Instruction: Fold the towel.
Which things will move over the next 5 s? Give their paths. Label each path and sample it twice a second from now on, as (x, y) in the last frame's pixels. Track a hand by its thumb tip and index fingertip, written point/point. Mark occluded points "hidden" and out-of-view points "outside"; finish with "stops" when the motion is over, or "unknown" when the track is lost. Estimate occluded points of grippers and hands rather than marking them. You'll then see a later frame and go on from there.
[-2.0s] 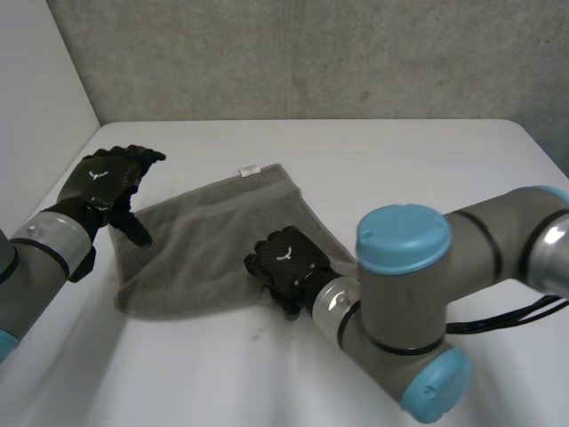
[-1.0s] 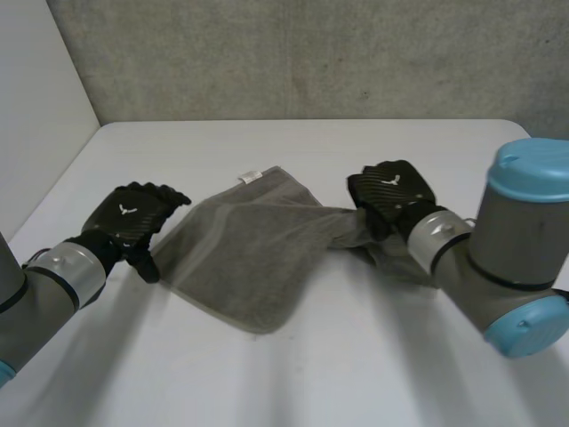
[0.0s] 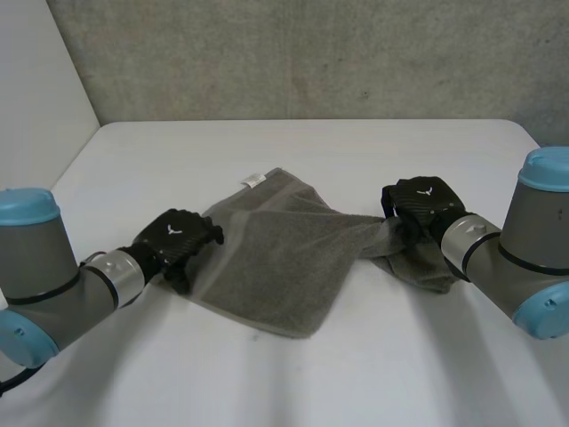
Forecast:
gray towel: (290, 254) (290, 254) (290, 254) (290, 254) (293, 254) (287, 255) (292, 291) (297, 272) (301, 232) (301, 241) (298, 270)
left hand: (184, 291)/(220, 241) (170, 292)/(205, 244) (165, 296)/(200, 249) (167, 283)/(197, 246) (178, 264)/(194, 251) (150, 231)/(162, 217) (126, 235)/(138, 221) (112, 203)/(124, 187) (103, 156)/(112, 139) (119, 172)/(127, 155) (144, 212)/(151, 197)
right hand: (405, 241)/(389, 218) (405, 244)/(388, 221) (402, 247)/(386, 224) (400, 250)/(384, 228) (400, 250)/(383, 227) (402, 233)/(382, 212) (433, 221)/(412, 211) (456, 172)/(435, 162) (476, 109)/(455, 95) (458, 168)/(431, 147) (425, 275)/(390, 246)

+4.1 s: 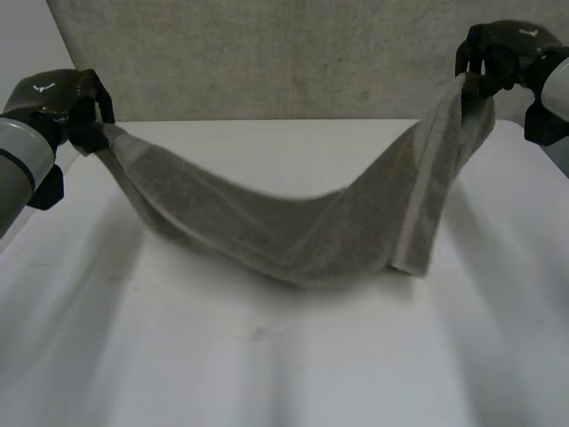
gray towel: (302, 221) (300, 250) (298, 278) (298, 278) (298, 278) (299, 275) (303, 262) (304, 273) (301, 219) (293, 74) (286, 180)
left hand: (100, 143)/(109, 125) (126, 183)/(134, 167) (151, 223)/(158, 208) (152, 229)/(159, 213) (153, 230)/(159, 213) (146, 228)/(153, 212) (121, 219)/(131, 203) (122, 211)/(134, 197) (147, 138)/(159, 127) (128, 61)/(140, 46) (144, 202)/(155, 186)
right hand: (482, 91)/(461, 77) (449, 198)/(420, 175) (416, 305)/(379, 273) (421, 320)/(375, 287) (430, 321)/(384, 288) (445, 292)/(411, 267) (534, 166)/(517, 145) (535, 180)/(516, 166) (473, 130)/(459, 119) (466, 65)/(450, 46) (445, 203)/(427, 186)

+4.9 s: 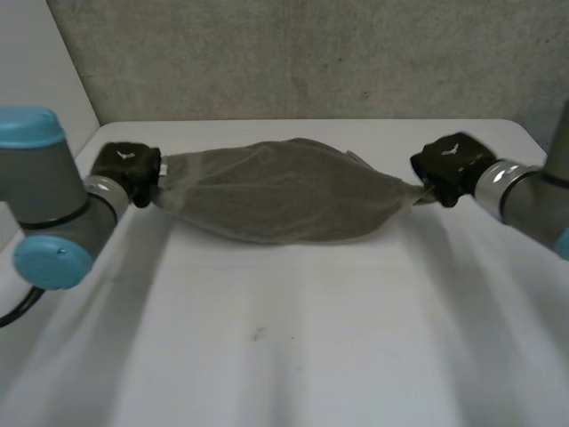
gray towel: (284, 191) (291, 135) (297, 78) (308, 89) (325, 202) (330, 248) (334, 238) (334, 235) (334, 236) (401, 246) (362, 246)
left hand: (144, 202)/(155, 186) outside outside outside (137, 263)/(148, 246) (155, 245)/(167, 229) (174, 213)/(185, 199) (186, 206)/(201, 153) (185, 228)/(202, 157) (182, 242)/(200, 165) (183, 248)/(202, 171)
right hand: (445, 203)/(427, 186) outside outside outside (558, 231)/(541, 217) (524, 239)/(504, 223) (496, 200)/(482, 184) (493, 192)/(476, 140) (501, 257)/(481, 225) outside (300, 272)/(272, 242)

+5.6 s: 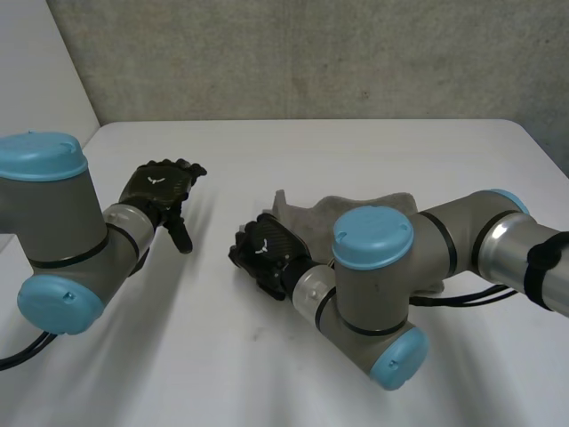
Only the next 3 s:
gray towel: (339, 246) (337, 246) (337, 246) (327, 243) (309, 244) (306, 250) (306, 250)
left hand: (187, 251)/(205, 173) (220, 239)/(243, 159) (225, 254)/(249, 174) (218, 256)/(243, 175) (206, 244)/(228, 159) (240, 246)/(256, 163) (307, 270)/(317, 193)
right hand: (271, 294)/(235, 261) (408, 277)/(370, 213) (428, 291)/(400, 243) (394, 276)/(367, 242) (319, 249)/(285, 209) (335, 251)/(297, 191) (383, 260)/(359, 187)

